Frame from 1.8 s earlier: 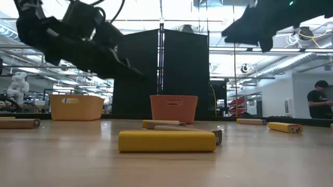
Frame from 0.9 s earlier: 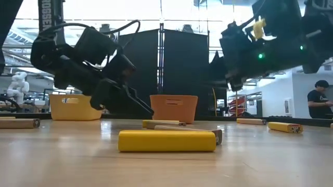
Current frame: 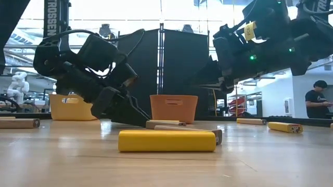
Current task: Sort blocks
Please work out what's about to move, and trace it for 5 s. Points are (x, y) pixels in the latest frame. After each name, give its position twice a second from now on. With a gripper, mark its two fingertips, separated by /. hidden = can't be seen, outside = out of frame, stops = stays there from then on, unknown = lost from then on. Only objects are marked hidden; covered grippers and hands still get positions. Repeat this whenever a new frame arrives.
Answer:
yellow block: (161, 124) (148, 116) (101, 94) hidden hidden hidden hidden hidden hidden hidden hidden
yellow basket: (76, 107) (76, 107) (76, 107) (77, 107) (77, 107) (78, 107) (75, 107) (69, 106) (64, 106) (61, 106) (58, 106)
robot's left gripper: (152, 126)/(150, 127) (138, 115)/(137, 116) (88, 78)/(91, 78) (69, 90)/(76, 91) (71, 92)/(80, 94) (111, 73)/(113, 67) (118, 70)/(119, 65) (117, 105)/(124, 105) (104, 114)/(107, 115) (86, 119)/(87, 120) (67, 100)/(67, 100)
robot's right gripper: (183, 84)/(183, 84) (184, 86)/(184, 86) (186, 92)/(186, 92) (186, 93)/(186, 93) (186, 93)/(186, 93) (186, 94)/(186, 94) (186, 94)/(186, 94) (186, 94)/(186, 94) (186, 98)/(186, 98) (187, 100)/(187, 100) (188, 101)/(188, 101)

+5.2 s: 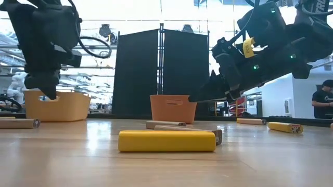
yellow block: (167, 141) (167, 141) (167, 141) (167, 141) (167, 141) (167, 141) (167, 141) (167, 140) (167, 140) (168, 139) (160, 90)
robot's left gripper: (55, 98)/(55, 98) (47, 96)/(47, 96) (49, 95)/(49, 95) (82, 80)/(82, 80) (104, 7)/(104, 7) (123, 69)/(109, 65) (143, 74)/(120, 52) (157, 114)/(141, 116) (146, 138)/(130, 151) (142, 143)/(133, 150) (143, 94)/(137, 93)

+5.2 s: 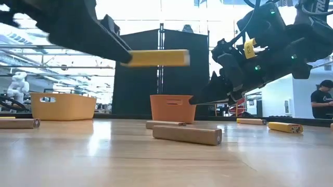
yellow block: (155, 58) (110, 45) (82, 64) (71, 84) (63, 91) hidden hidden hidden hidden hidden hidden
robot's left gripper: (133, 61)/(128, 60) (101, 39)/(100, 41) (74, 58)/(73, 61) (64, 77)/(63, 79) (62, 85)/(60, 89) (56, 78)/(53, 83) (40, 72)/(39, 66) (16, 90)/(11, 90) (8, 109)/outside (3, 121)/outside (5, 121)/(1, 122)
robot's right gripper: (188, 103)/(188, 103) (189, 104)/(189, 104) (190, 98)/(190, 98) (192, 94)/(192, 94) (192, 94)/(192, 94) stops

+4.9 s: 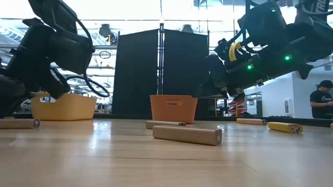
yellow block: (1, 121) (33, 98) (67, 73) (72, 73) (69, 86) hidden hidden hidden hidden hidden hidden
yellow block: (285, 127) (285, 127) (285, 127) (285, 127) (285, 127) (285, 127) (285, 127) (285, 127) (284, 127) (277, 126) (265, 124)
robot's left gripper: (1, 122)/outside (46, 98)/(43, 99) (80, 66)/(78, 67) (82, 73)/(84, 74) (75, 85)/(78, 87) (72, 84)/(76, 88) (106, 63)/(108, 60) (121, 44)/(116, 35) (119, 47)/(113, 38) (119, 48)/(113, 39) (119, 50)/(113, 41)
robot's right gripper: (191, 96)/(191, 96) (191, 96)/(191, 96) (191, 96)/(191, 96) (191, 96)/(191, 96) (192, 97)/(192, 97) (192, 97)/(192, 97) (180, 82)/(180, 82) (216, 83)/(216, 83) (281, 114)/(287, 112) (270, 130)/(287, 128) (276, 131)/(281, 131)

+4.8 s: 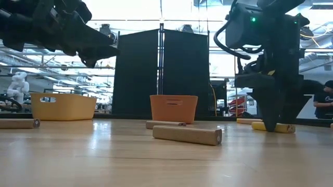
yellow block: (273, 127) (257, 121) (163, 41) (155, 23) (149, 10) (150, 16) (150, 26) (126, 48) (84, 70) (75, 90) hidden
robot's left gripper: (118, 51)/(112, 42) (120, 49)/(114, 39) (130, 31)/(124, 16) (139, 18)/(131, 1) (146, 12)/outside (156, 12)/outside (156, 17)/(156, 11) (135, 45)/(137, 43) (83, 65)/(87, 66) (75, 90)/(81, 92) (75, 86)/(81, 88)
robot's right gripper: (272, 132)/(286, 130) (258, 123)/(262, 123) (160, 39)/(163, 47) outside/(146, 9) (144, 4)/(146, 13) (147, 16)/(149, 24) (147, 17)/(150, 26) (171, 47)/(175, 54) (174, 59)/(178, 64) stops

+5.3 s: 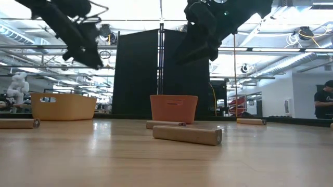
yellow block: (249, 121) (249, 121) (249, 121) (249, 121) (249, 121) (249, 121) (249, 121) (249, 121) (248, 121) (242, 114) (237, 103)
robot's left gripper: (98, 69)/(103, 66) (115, 54)/(116, 47) (119, 37)/(120, 31) (118, 40)/(120, 34) (118, 48)/(119, 43) (116, 55)/(117, 50) (116, 55)/(117, 50) (116, 56)/(117, 51) (116, 56)/(117, 51) (116, 55)/(117, 50) (119, 39)/(117, 32)
robot's right gripper: (173, 59)/(177, 64) (206, 96)/(213, 97) (232, 112)/(239, 110) (238, 118)/(243, 115) (250, 109)/(257, 105) (254, 115)/(256, 115) (258, 117)/(261, 115) (254, 121)/(259, 117) (255, 123)/(259, 122) (254, 123)/(255, 123) (221, 84)/(222, 85)

